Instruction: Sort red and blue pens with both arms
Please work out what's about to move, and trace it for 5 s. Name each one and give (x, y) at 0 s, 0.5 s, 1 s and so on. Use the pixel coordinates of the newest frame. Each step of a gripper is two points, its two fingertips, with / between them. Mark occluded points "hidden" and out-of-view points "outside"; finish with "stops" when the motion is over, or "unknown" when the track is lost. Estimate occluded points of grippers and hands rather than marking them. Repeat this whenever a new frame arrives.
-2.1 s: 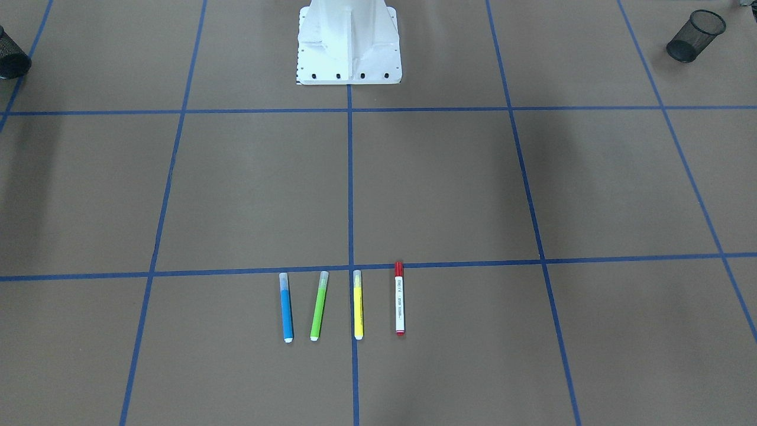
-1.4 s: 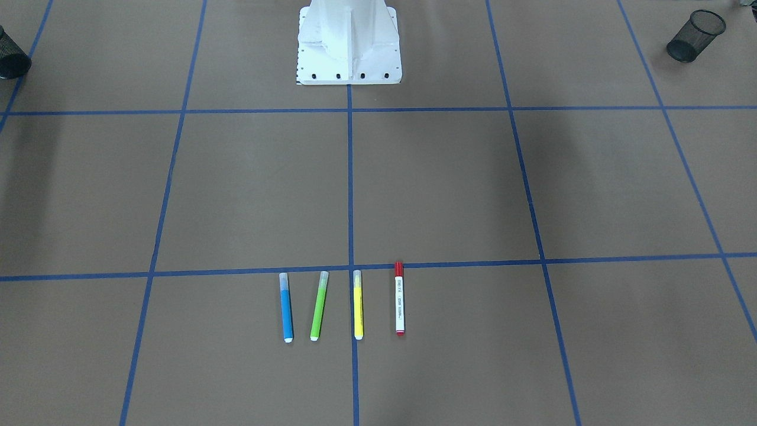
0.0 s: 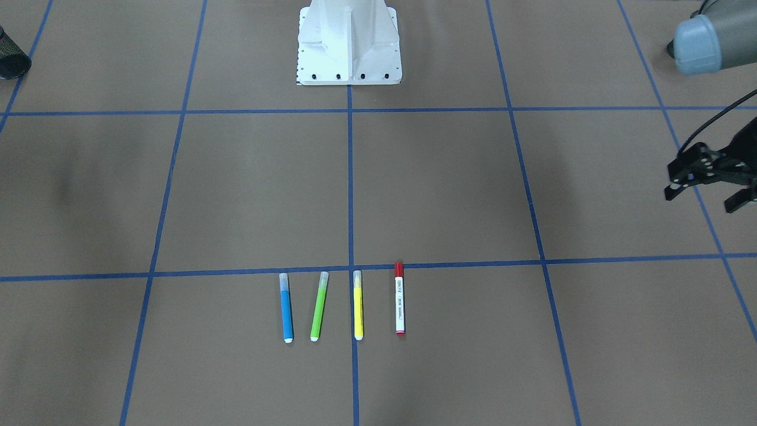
robot's left gripper: (722, 210)/(666, 198) (614, 240)/(561, 228) (517, 261)/(471, 251) (468, 281)/(420, 273) (435, 286)/(390, 280) (427, 288)/(383, 281) (425, 293)/(385, 287) (413, 287)/(382, 284) (405, 285)/(381, 283) stops
robot's right gripper: outside (58, 226)/outside (116, 221)/(63, 228) (156, 227)/(105, 235) (168, 232)/(118, 239) stops

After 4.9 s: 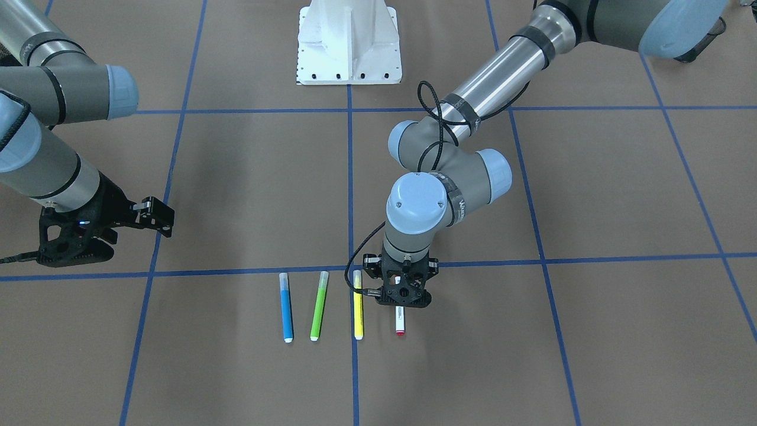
red and white marker: (400, 298) (399, 298) (399, 300) (424, 316) (448, 332) (463, 338) (471, 337) (471, 337) (476, 325) (481, 312) (491, 307)
robot's left gripper: (404, 285)/(384, 283) (405, 285)/(386, 283) (401, 285)/(390, 284) (399, 291)/(392, 290) (436, 313)/(427, 313) (467, 324)/(458, 324) (468, 320)/(460, 321) (469, 320)/(460, 320) (469, 317)/(460, 318) (476, 295)/(467, 296) (490, 289)/(481, 289)
robot's right gripper: (166, 235)/(116, 242) (166, 235)/(115, 242) (166, 235)/(115, 242) (164, 236)/(114, 243) (199, 242)/(149, 247) (253, 263)/(204, 270) (280, 281)/(233, 289) (295, 283)/(253, 290) (293, 286)/(261, 292) (291, 289)/(261, 295) (295, 289)/(267, 294)

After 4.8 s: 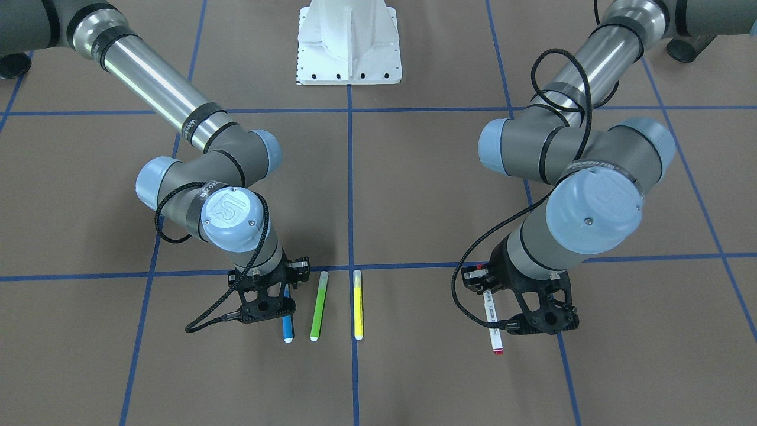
red and white marker: (490, 308) (492, 306) (495, 304) (505, 300) (543, 293) hidden hidden hidden hidden hidden hidden
blue pen: (286, 308) (286, 308) (286, 308) (286, 311) (244, 307) (129, 288) (14, 269) hidden hidden hidden hidden
robot's left gripper: (487, 290)/(478, 291) (491, 288)/(482, 289) (491, 288)/(483, 289) (496, 287)/(487, 287) (553, 274)/(544, 274) (648, 265)/(638, 265) outside/(751, 246) outside outside outside outside
robot's right gripper: (293, 289)/(264, 295) (296, 289)/(269, 294) (290, 290)/(277, 293) (289, 294)/(281, 295) (253, 291)/(244, 293) (137, 279)/(127, 282) (15, 250)/(2, 253) outside outside outside outside

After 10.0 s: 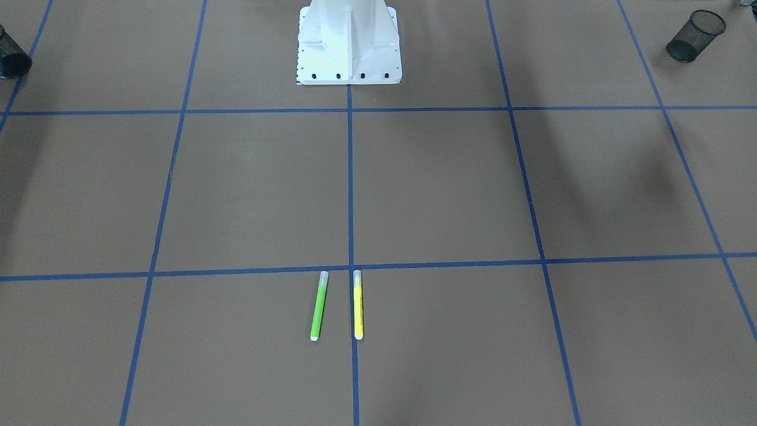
red and white marker: hidden hidden (740, 1) (724, 1) (716, 2) (710, 9) (702, 23) (697, 30) stops
robot's left gripper: outside outside outside outside outside outside outside/(705, 4) (716, 1)/(719, 19) outside outside outside

